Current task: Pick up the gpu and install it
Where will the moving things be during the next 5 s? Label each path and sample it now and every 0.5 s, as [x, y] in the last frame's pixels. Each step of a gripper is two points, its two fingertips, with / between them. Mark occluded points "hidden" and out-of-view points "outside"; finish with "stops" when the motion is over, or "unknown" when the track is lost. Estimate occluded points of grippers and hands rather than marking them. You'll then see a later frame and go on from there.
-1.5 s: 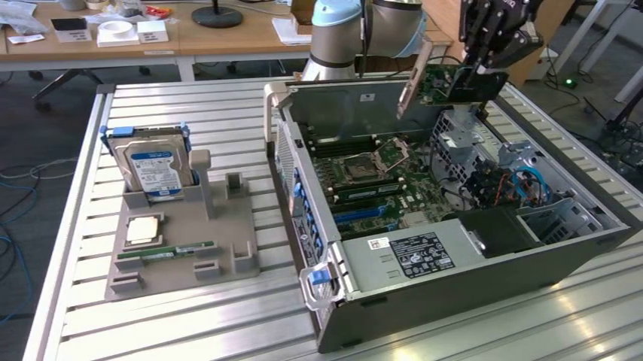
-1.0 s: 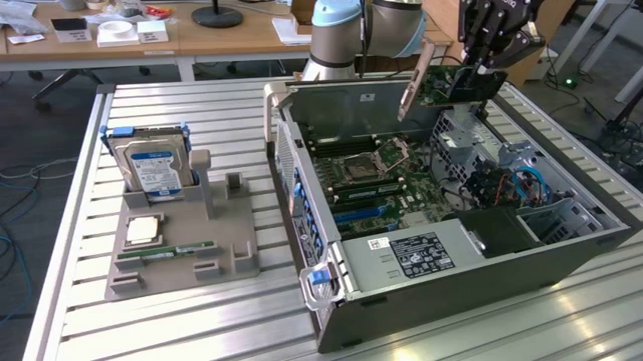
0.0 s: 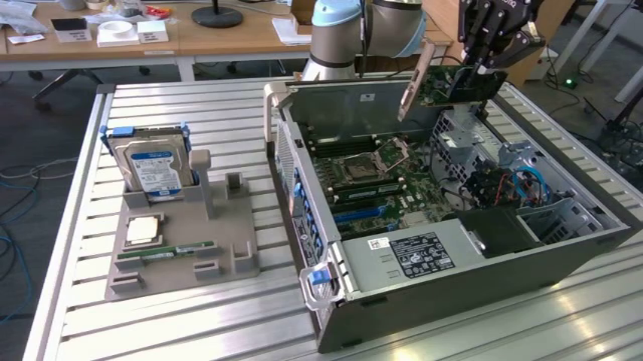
graphics card with black fan: [453, 85] [453, 85] [453, 85] [450, 88] [447, 91] [444, 94] [441, 95] [436, 98] [432, 102] [429, 105] [428, 106]
black two-finger gripper: [476, 78]/[471, 73] [476, 78]/[471, 73] [476, 78]/[471, 73] [473, 81]/[468, 77] [470, 84]/[465, 80] [466, 87]/[461, 83] [463, 90]/[458, 85] [457, 93]/[452, 88] [453, 97]/[448, 92] [451, 100]/[446, 95] [449, 102]/[444, 97]

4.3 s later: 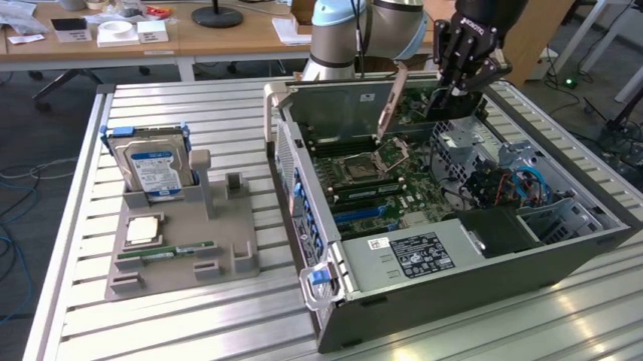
graphics card with black fan: [430, 104] [429, 106] [427, 107] [426, 108] [425, 110] [424, 112] [423, 114] [423, 115] [422, 117] stops
black two-finger gripper: [451, 99]/[446, 94] [450, 101]/[445, 96] [448, 103]/[443, 98] [447, 104]/[442, 99] [446, 106]/[441, 101] [445, 108]/[440, 103] [444, 110]/[439, 105] [443, 111]/[438, 106] [442, 113]/[437, 108] stops

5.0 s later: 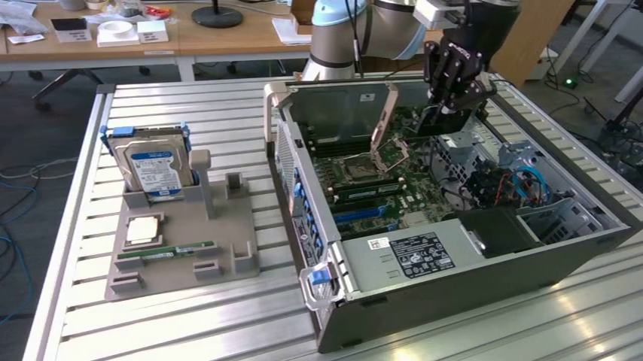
graphics card with black fan: [421, 120] [418, 123] [416, 126] [413, 129] [412, 131] [411, 132] [408, 135] [405, 138] stops
black two-finger gripper: [441, 116]/[436, 111] [438, 119]/[433, 114] [435, 122]/[430, 117] [431, 125]/[426, 120] [430, 127]/[425, 122] [429, 128]/[424, 123] [425, 131]/[420, 126] [422, 133]/[417, 129] stops

